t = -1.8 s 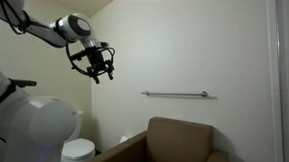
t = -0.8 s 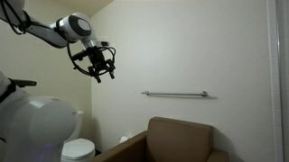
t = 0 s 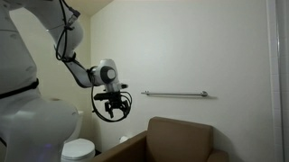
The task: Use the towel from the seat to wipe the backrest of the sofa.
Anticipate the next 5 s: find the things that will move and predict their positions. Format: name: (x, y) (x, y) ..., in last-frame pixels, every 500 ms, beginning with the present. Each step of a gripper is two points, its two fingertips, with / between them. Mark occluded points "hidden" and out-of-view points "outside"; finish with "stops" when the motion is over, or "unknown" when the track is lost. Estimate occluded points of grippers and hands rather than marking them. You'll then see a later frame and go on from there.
gripper: (125, 117)/(113, 117) (126, 114)/(114, 114) (123, 123)/(111, 122) (131, 152)/(119, 149) outside/(123, 160) outside outside outside outside outside outside

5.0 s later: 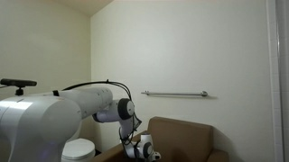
white and green patterned towel: hidden hidden hidden hidden (149, 160) (151, 160) (155, 156) (169, 140) (176, 132) (184, 125) (190, 123)
gripper: outside outside outside outside outside (155, 160)/(154, 160) (159, 148)/(158, 149) (171, 123)/(170, 124) (188, 104)/(187, 104) (188, 100)/(188, 100) (192, 104)/(192, 104)

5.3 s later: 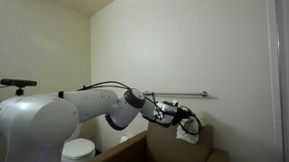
white and green patterned towel: (189, 130) (193, 137) (185, 138) (159, 148) (146, 148) (147, 139) (158, 131) (174, 134) (172, 136) (171, 137) (165, 138)
gripper: (195, 116)/(195, 116) (205, 125)/(204, 125) (194, 130)/(194, 130) (167, 141)/(166, 141) (148, 137)/(147, 138) (151, 121)/(150, 122) (168, 116)/(167, 116) (187, 115)/(186, 116) (198, 119)/(198, 120) (184, 124)/(184, 124) (162, 121)/(161, 121)

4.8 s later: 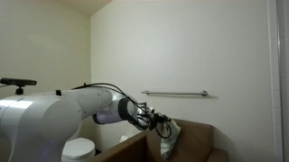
white and green patterned towel: (170, 138) (158, 138) (146, 137) (151, 135) (158, 133) (168, 136) (179, 140) (188, 144) (166, 138) (147, 134) (143, 135)
gripper: (171, 121)/(171, 121) (149, 122)/(148, 122) (144, 120)/(143, 120) (158, 121)/(157, 121) (164, 120)/(163, 120) (190, 120)/(190, 120) (207, 125)/(206, 125) (191, 126)/(190, 126) (173, 121)/(173, 121) (145, 119)/(145, 119) (143, 119)/(143, 119)

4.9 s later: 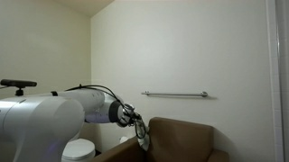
white and green patterned towel: (143, 135) (146, 135) (153, 135) (164, 133) (192, 140) (202, 142) (181, 140) (159, 136) (154, 138) (151, 140) (148, 142)
gripper: (141, 119)/(140, 119) (156, 122)/(155, 122) (159, 121)/(158, 122) (171, 118)/(171, 119) (203, 122)/(202, 123) (205, 121)/(204, 122) (182, 122)/(181, 122) (162, 120)/(162, 121) (141, 129)/(141, 129) (149, 130)/(148, 130) (155, 129)/(155, 129)

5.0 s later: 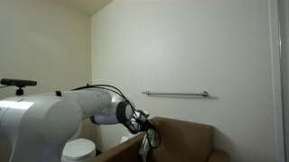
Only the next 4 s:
white and green patterned towel: (148, 142) (154, 139) (160, 136) (179, 133) (200, 133) (189, 141) (170, 145) (167, 147) hidden
gripper: (155, 129)/(155, 129) (157, 129)/(156, 129) (164, 124)/(164, 125) (185, 112)/(185, 112) (206, 110)/(206, 111) (196, 127)/(196, 127) (175, 129)/(175, 130) (170, 125)/(169, 128) (164, 124)/(159, 129)

